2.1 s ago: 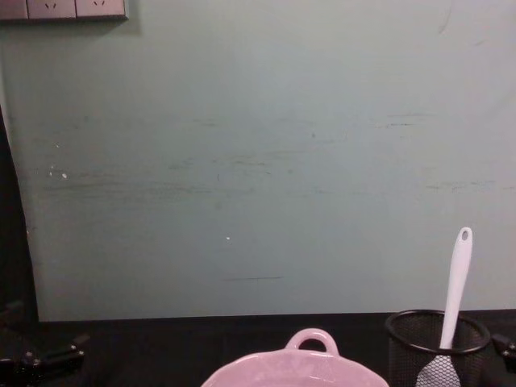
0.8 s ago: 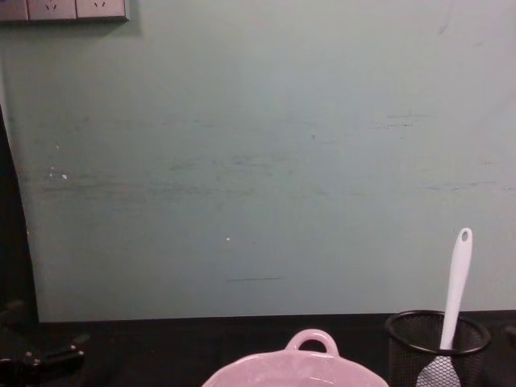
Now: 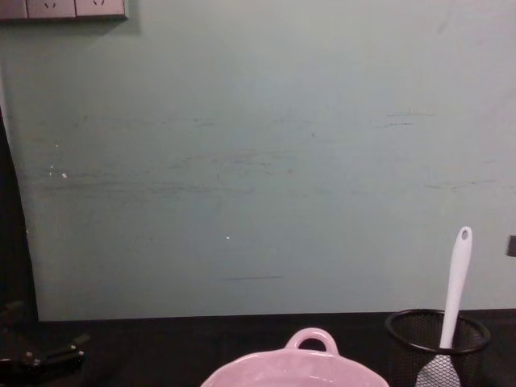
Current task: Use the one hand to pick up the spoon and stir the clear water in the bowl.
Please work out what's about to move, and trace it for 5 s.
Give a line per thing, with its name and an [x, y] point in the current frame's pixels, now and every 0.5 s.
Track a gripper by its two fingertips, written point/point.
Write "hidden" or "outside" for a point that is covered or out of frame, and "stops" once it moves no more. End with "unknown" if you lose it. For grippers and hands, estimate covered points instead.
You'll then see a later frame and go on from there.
white silicone spatula: [449, 327] [449, 327] [449, 327] [449, 327] [449, 327] [448, 320] [453, 269] [429, 194] [366, 185] [315, 257] [281, 303]
robot's right gripper: [513, 247]/outside [463, 238]/[500, 263] [443, 236]/[478, 260] [445, 236]/[477, 258] [454, 243]/[469, 252] [463, 246]/[467, 249] [464, 177]/[469, 179] [450, 74]/[454, 76] [347, 72]/[351, 73] [298, 155]/[302, 153] [273, 203]/[277, 200]

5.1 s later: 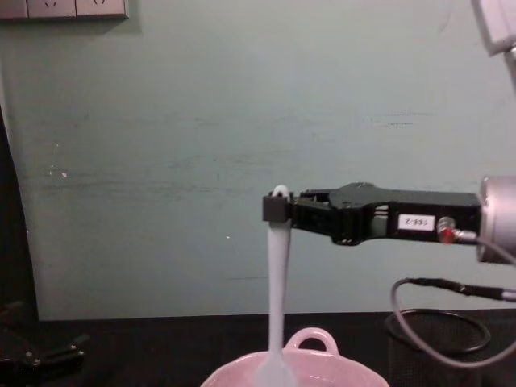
white silicone spatula: [277, 308] [252, 311] [284, 301] [276, 303] [265, 306] [254, 309] [292, 311] [283, 325] [257, 316] [278, 308] [314, 304]
robot's right gripper: [268, 206]/[272, 203] [241, 213]/[246, 210] [270, 207]/[274, 204] [288, 217]/[292, 213] [251, 224]/[256, 220] [234, 217]/[239, 213] [276, 211]/[281, 207] [279, 223]/[283, 218] [241, 219]/[246, 215] [264, 205]/[270, 202] [301, 208]/[306, 204]

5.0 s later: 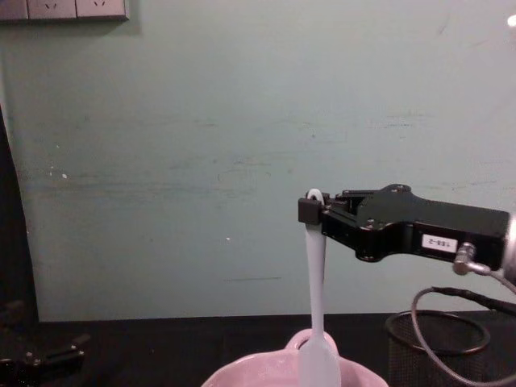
white silicone spatula: [317, 304] [273, 323] [273, 301] [309, 300] [297, 323] [283, 328] [307, 292] [315, 293] [314, 317] [285, 328] [284, 311]
robot's right gripper: [302, 208]/[307, 203] [266, 225]/[272, 221] [254, 207]/[261, 203] [301, 204]/[307, 199] [298, 220]/[304, 215] [252, 225]/[258, 221] [288, 196]/[294, 192] [318, 190]/[324, 185] [322, 208]/[327, 205] [280, 225]/[286, 221] [271, 219]/[277, 215]

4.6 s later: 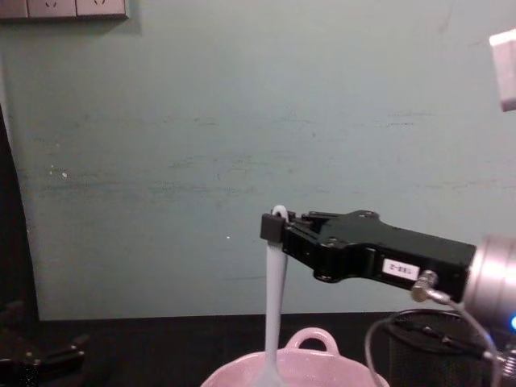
white silicone spatula: [272, 327] [290, 306] [324, 305] [300, 315] [277, 326] [291, 332] [311, 338] [282, 341] [297, 322] [316, 297] [339, 264]
robot's right gripper: [267, 224]/[273, 220] [280, 213]/[287, 209] [319, 211]/[325, 207] [297, 231]/[303, 227] [262, 232]/[269, 228] [301, 220]/[308, 216] [314, 233]/[320, 229] [270, 239]/[276, 235] [281, 226]/[287, 223] [309, 198]/[316, 195] [331, 162]/[337, 161]

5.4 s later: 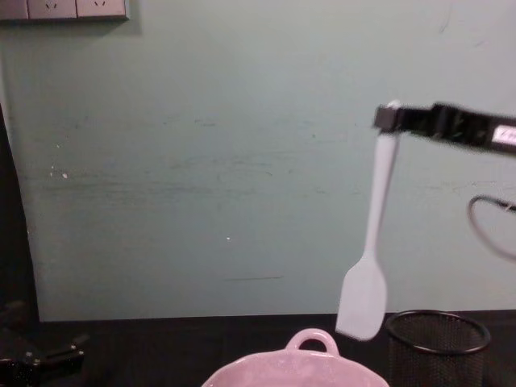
white silicone spatula: [374, 228] [419, 244] [455, 262] [456, 292] [457, 321] [457, 325] [457, 328] stops
robot's right gripper: [385, 114]/[390, 116] [460, 109]/[465, 112] [468, 163]/[472, 165] [470, 206]/[475, 209] [466, 222]/[471, 224] [467, 227]/[472, 230] [456, 221]/[473, 232] [449, 217]/[481, 237] [471, 245]/[514, 239] outside outside

